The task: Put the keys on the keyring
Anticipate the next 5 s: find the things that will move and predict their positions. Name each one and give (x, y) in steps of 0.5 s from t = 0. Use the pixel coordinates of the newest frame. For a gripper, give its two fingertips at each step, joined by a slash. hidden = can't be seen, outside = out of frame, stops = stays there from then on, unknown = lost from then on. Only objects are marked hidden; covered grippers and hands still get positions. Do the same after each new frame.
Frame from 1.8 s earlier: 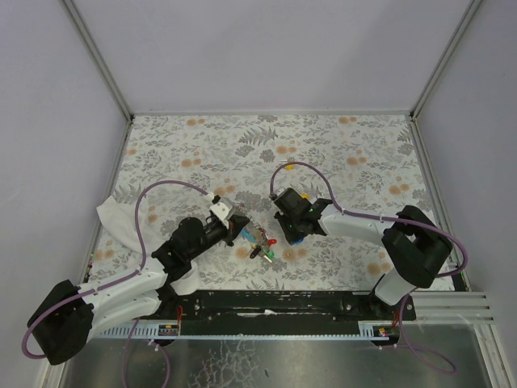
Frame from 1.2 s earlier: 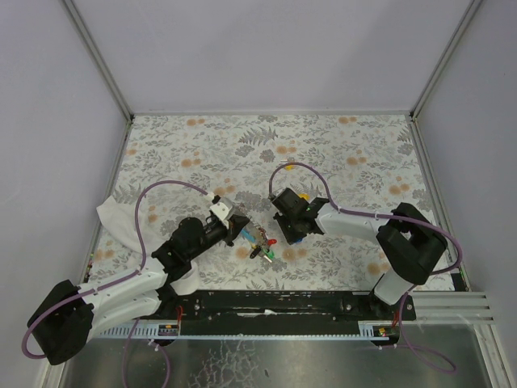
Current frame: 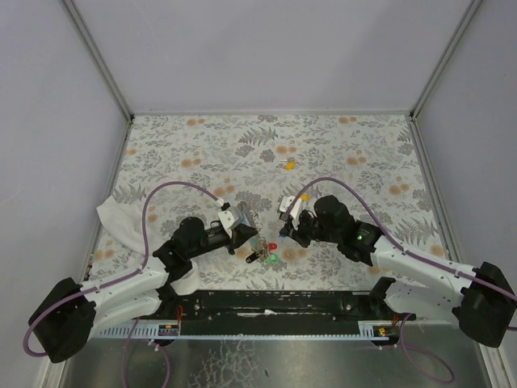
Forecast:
grey keyring with blue handle and tagged keys: (254, 230) (257, 235) (261, 239) stops
key with blue tag: (283, 235) (274, 237) (274, 242) (273, 242) (273, 242) (273, 244) (273, 244) (272, 245) (272, 246) (272, 249) (272, 251)
robot's left gripper: (259, 232)/(259, 232) (263, 240)/(263, 240) (264, 243)/(264, 243) (265, 245)/(265, 245) stops
robot's right gripper: (280, 232)/(280, 232) (271, 237)/(271, 237) (271, 244)/(271, 244) (270, 243)/(270, 243) (270, 243)/(270, 243) (271, 243)/(271, 243) (271, 244)/(271, 244) stops

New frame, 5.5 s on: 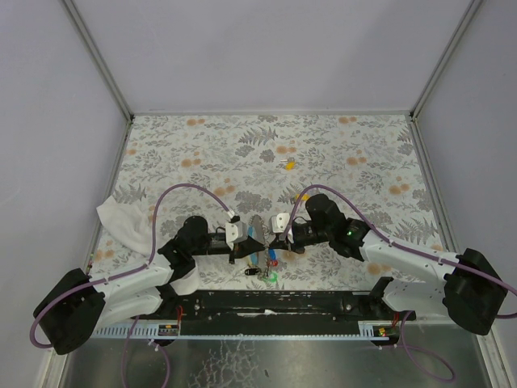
grey keyring with blue handle and tagged keys: (258, 242) (258, 243) (262, 243) (261, 243) (264, 242) (264, 234) (263, 232) (268, 239) (271, 241) stops
key with blue tag: (271, 253) (271, 253) (273, 251) (273, 250) (270, 247) (266, 240) (264, 237) (269, 241) (272, 246) stops
robot's left gripper: (267, 249)/(267, 249) (268, 247)/(268, 247) (270, 245)/(270, 245) (269, 242)/(269, 242) (267, 236)/(267, 236) (263, 228)/(263, 228) (259, 217)/(261, 219) (261, 228)/(263, 232) (272, 234)/(272, 238) stops
robot's right gripper: (269, 248)/(269, 248) (270, 247)/(270, 247) (272, 245)/(272, 245) (272, 245)/(272, 245) (271, 243)/(271, 243) (267, 237)/(267, 237) (268, 231)/(268, 231) (273, 231)/(273, 231) (274, 235)/(274, 235) stops

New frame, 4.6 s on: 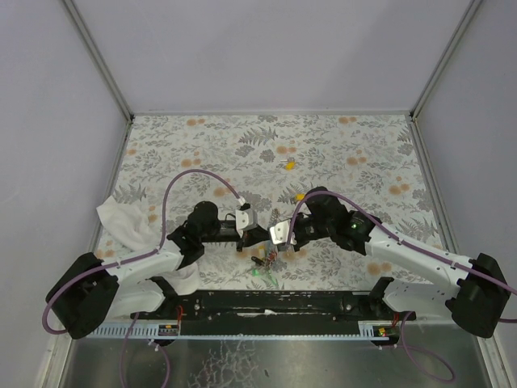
key with blue tag: (272, 246) (275, 244) (275, 243) (276, 238) (281, 232) (279, 237) (276, 242) stops
robot's left gripper: (273, 236)/(273, 237) (274, 234)/(274, 234) (272, 231)/(272, 231) (271, 225)/(271, 225) (265, 221)/(268, 225) (269, 232)/(271, 239) (275, 236)/(276, 242) (276, 237)/(276, 237) (274, 234)/(274, 234) (272, 233)/(272, 233) (270, 232)/(270, 232)

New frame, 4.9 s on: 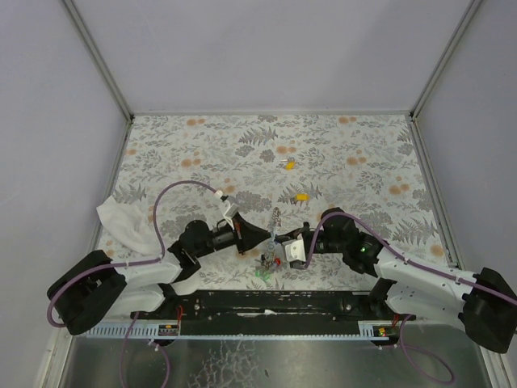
robot's left gripper: (271, 232)/(271, 232) (268, 230)/(268, 230) (262, 222)/(263, 225) (265, 228)/(267, 232) (276, 230)/(276, 237) (277, 239)/(277, 245) (278, 240)/(277, 244) (278, 241)/(278, 241) (275, 237)/(275, 237) (270, 233)/(270, 233) (259, 218)/(262, 224)

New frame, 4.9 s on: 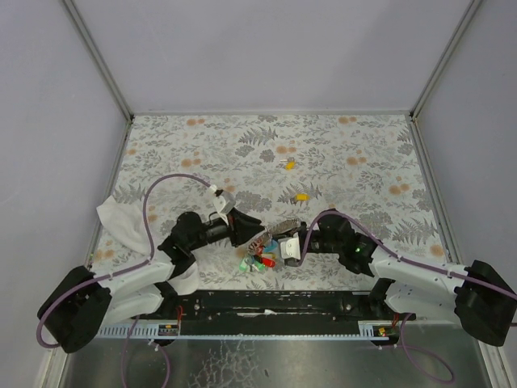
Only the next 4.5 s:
grey keyring with blue handle and tagged keys: (272, 238) (256, 223) (240, 208) (249, 223) (266, 233) stops
key with blue tag: (275, 241) (259, 230) (243, 218) (262, 233) (277, 259) (279, 264) stops
robot's left gripper: (262, 222)/(265, 226) (241, 212)/(250, 220) (214, 204)/(229, 209) (209, 208)/(229, 213) (216, 210)/(236, 217) (219, 207)/(240, 214) (217, 206)/(240, 211) (188, 199)/(213, 205) (181, 202)/(206, 208) (181, 202)/(207, 207)
robot's right gripper: (272, 238)/(272, 238) (270, 238)/(270, 238) (240, 206)/(240, 206) (260, 226)/(260, 226) (279, 250)/(280, 249) (284, 250)/(292, 240) (293, 235)/(318, 224) (329, 210)/(360, 209) (345, 212)/(376, 214) (344, 213)/(374, 214)

